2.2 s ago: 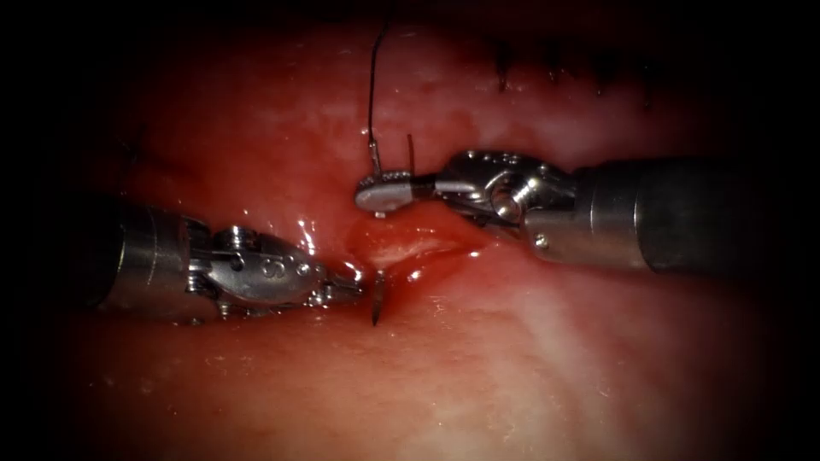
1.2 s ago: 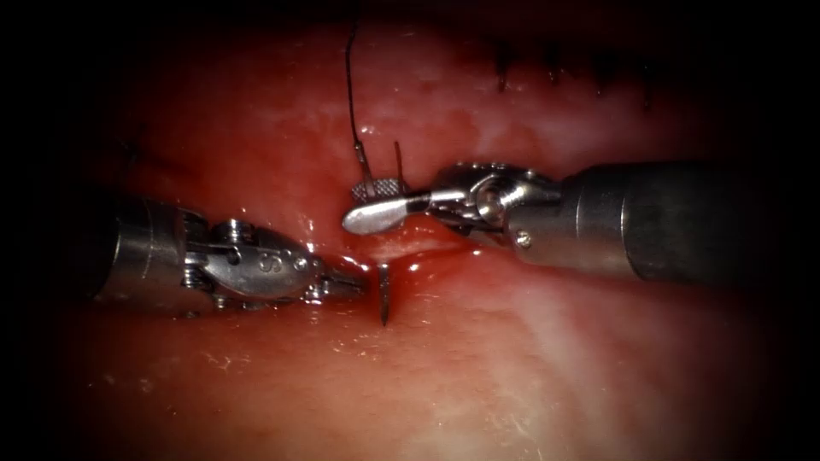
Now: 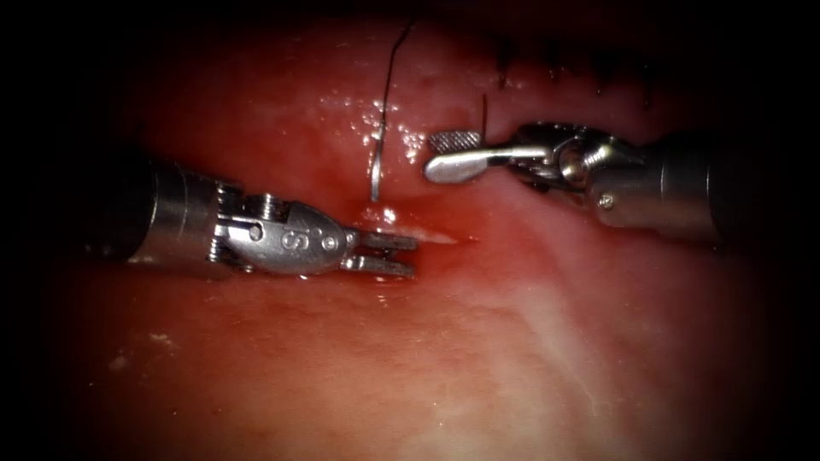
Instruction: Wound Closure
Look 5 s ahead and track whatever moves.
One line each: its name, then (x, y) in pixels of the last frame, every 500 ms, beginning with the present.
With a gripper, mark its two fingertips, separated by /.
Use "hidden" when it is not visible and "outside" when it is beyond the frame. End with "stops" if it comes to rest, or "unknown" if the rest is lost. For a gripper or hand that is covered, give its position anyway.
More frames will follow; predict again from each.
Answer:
curved suture needle: (381, 211) (388, 265) (384, 224) (381, 183) (396, 183) (410, 183) (425, 183) (422, 180) (433, 194) (444, 207) (443, 209)
black suture thread: (391, 73) (383, 110) (375, 103) (366, 96) (372, 111) (377, 126) (382, 141) stops
left gripper: (416, 243)/(413, 271) (428, 266)/(429, 292) (424, 245)/(423, 277) (420, 224)/(416, 261) (436, 230)/(433, 266) (452, 237)/(449, 270) (468, 243)/(465, 274) (471, 248)/(468, 280) (417, 184)/(418, 285) (384, 212)/(384, 278) (387, 240)/(383, 252)
right gripper: (429, 141)/(425, 170) (429, 140)/(425, 172) (434, 161)/(434, 201) (438, 183)/(442, 230) (430, 176)/(430, 215) (423, 169)/(417, 200) (415, 161)/(405, 184) (400, 160)/(394, 173) (406, 156)/(403, 168) (417, 145)/(414, 163) (417, 137)/(414, 158)

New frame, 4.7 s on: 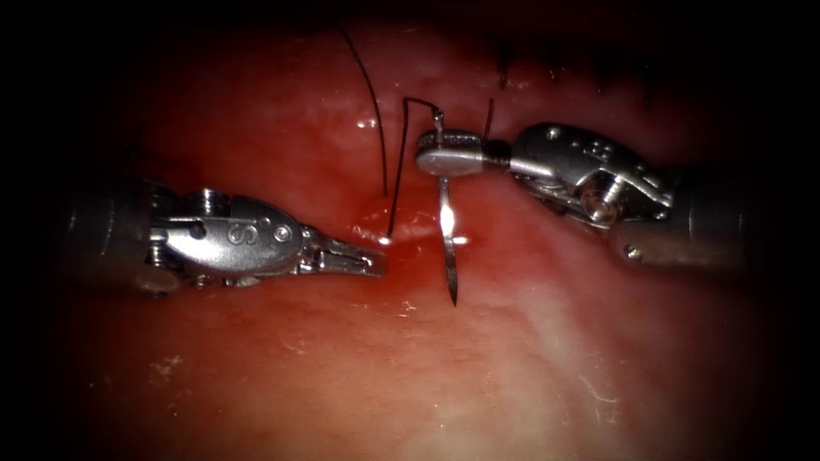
curved suture needle: (446, 210) (442, 207) (441, 202) (428, 203) (409, 207) (391, 211) (390, 209) (399, 206) (398, 209) (392, 207) (390, 203)
black suture thread: (387, 138) (385, 139) (381, 141) (368, 140) (364, 136) (360, 133) (362, 125) (368, 122) stops
left gripper: (386, 259)/(383, 271) (389, 233)/(385, 245) (396, 230)/(391, 240) (389, 234)/(383, 242) (373, 241)/(367, 250) (357, 247)/(352, 257) (355, 277)/(349, 289) (383, 300)/(378, 312) (373, 308)/(368, 320) (374, 318)/(369, 327) (375, 323)/(370, 332)
right gripper: (419, 140)/(416, 160) (417, 132)/(414, 154) (418, 117)/(413, 141) (406, 121)/(403, 145) (389, 136)/(387, 161) (371, 151)/(371, 177) (375, 148)/(374, 174) (385, 140)/(381, 163) (384, 141)/(378, 162) (377, 141)/(371, 162) (376, 140)/(369, 160)

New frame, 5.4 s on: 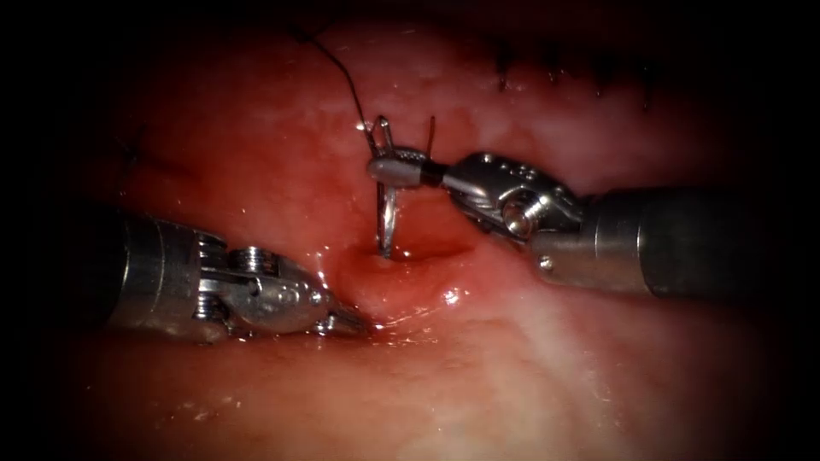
curved suture needle: (389, 202) (392, 197) (391, 204) (394, 211) (397, 218) (400, 225) (405, 223) (402, 222) (387, 222) (373, 232) (373, 234)
black suture thread: (368, 131) (369, 129) (370, 134) (371, 141) (371, 148) (372, 155) (384, 150) (383, 147) (363, 147) (381, 152) (390, 153)
left gripper: (373, 327)/(368, 336) (375, 328)/(370, 337) (375, 334)/(370, 343) (374, 340)/(369, 348) (372, 345)/(367, 353) (370, 351)/(365, 359) (371, 352)/(366, 360) (372, 355)/(366, 363) (372, 359)/(366, 366) (369, 361)/(364, 370) (359, 358)/(353, 368)
right gripper: (375, 152)/(368, 168) (378, 156)/(373, 168) (373, 170)/(369, 178) (375, 182)/(372, 190) (378, 193)/(374, 201) (381, 205)/(377, 213) (387, 197)/(383, 205) (383, 191)/(380, 199) (365, 188)/(361, 196) (351, 208)/(347, 217) (350, 215)/(346, 224)

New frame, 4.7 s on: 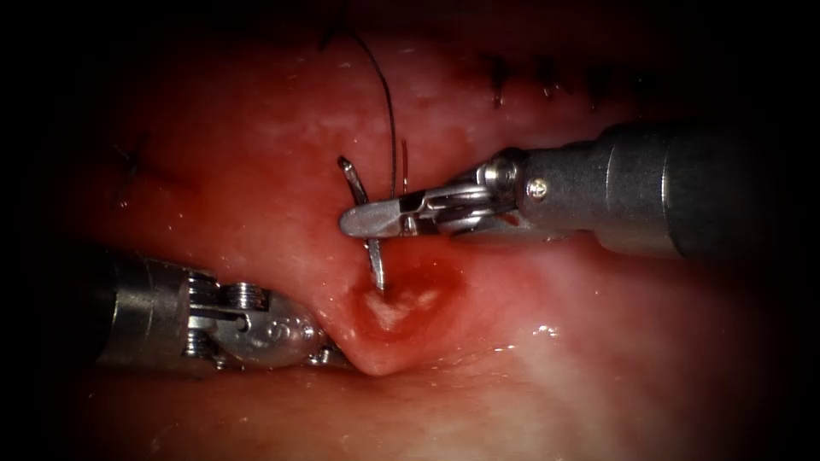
curved suture needle: (368, 236) (377, 233) (385, 230) (398, 218) (415, 195) (415, 187) (415, 184) (412, 180) (411, 186) stops
black suture thread: (388, 154) (391, 153) (393, 153) (397, 147) (402, 134) (401, 131) (402, 128) (399, 124) (400, 129) stops
left gripper: (368, 362)/(363, 371) (352, 355)/(347, 365) (337, 348)/(331, 360) (343, 332)/(337, 346) (382, 305)/(377, 321) (391, 278)/(375, 329) (410, 289)/(393, 338) (406, 293)/(395, 329) (420, 258)/(405, 310) (420, 273)/(413, 303) (401, 258)/(385, 323)
right gripper: (345, 216)/(341, 225) (354, 214)/(350, 222) (363, 211)/(360, 219) (377, 203)/(374, 210) (398, 184)/(396, 192) (397, 177)/(393, 183) (398, 174)/(394, 181) (394, 172)/(391, 179) (394, 181)/(391, 187) stops

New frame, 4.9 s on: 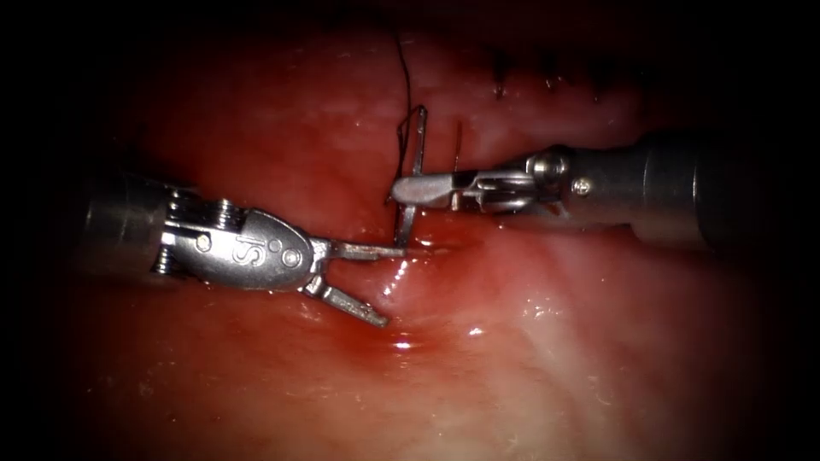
curved suture needle: (413, 192) (414, 190) (415, 187) (416, 175) (417, 162) (417, 163) (410, 172) (352, 182) (351, 150) (380, 119) (386, 116)
black suture thread: (404, 132) (404, 131) (405, 130) (403, 122) (405, 116) (410, 119) (407, 120) (363, 123) (357, 110) (375, 98) (381, 100)
left gripper: (405, 254)/(387, 323) (387, 278)/(375, 322) (370, 302)/(364, 322) (387, 293)/(384, 304) (393, 280)/(391, 290) (384, 281)/(383, 291) (381, 289)/(378, 300) (378, 287)/(376, 298) (381, 265)/(379, 275) (385, 250)/(385, 260) (389, 249)/(389, 260)
right gripper: (396, 186)/(392, 192) (396, 183)/(393, 190) (397, 181)/(393, 187) (397, 170)/(394, 176) (400, 159)/(396, 165) (403, 159)/(399, 166) (395, 165)/(391, 172) (360, 188)/(356, 197) (385, 179)/(375, 199) (450, 141)/(417, 181) (441, 114)/(407, 154)

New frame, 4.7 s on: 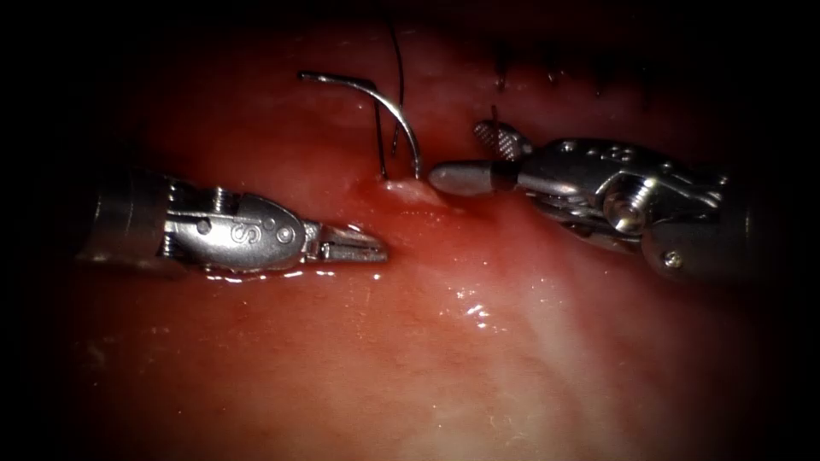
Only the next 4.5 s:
curved suture needle: (386, 115) (386, 116) (387, 117) (388, 118) (404, 108) (405, 103) (411, 119) (418, 141) (414, 166) (394, 180)
black suture thread: (381, 99) (381, 101) (382, 102) (383, 103) (397, 99) (403, 95) (403, 102) (402, 112) (396, 124) (385, 121)
left gripper: (387, 248)/(387, 259) (390, 249)/(390, 260) (392, 250)/(392, 261) (392, 250)/(392, 261) (395, 250)/(395, 261) (394, 254)/(394, 264) (392, 264)/(391, 273) (390, 275)/(388, 283) (385, 289)/(383, 298) (380, 304)/(378, 314)
right gripper: (475, 127)/(429, 177) (418, 106)/(391, 139) (372, 96)/(359, 115) (367, 111)/(355, 127) (388, 97)/(379, 112) (392, 86)/(381, 102) (397, 103)/(385, 117) (401, 127)/(391, 138) (394, 149)/(385, 159) (372, 159)/(361, 168)

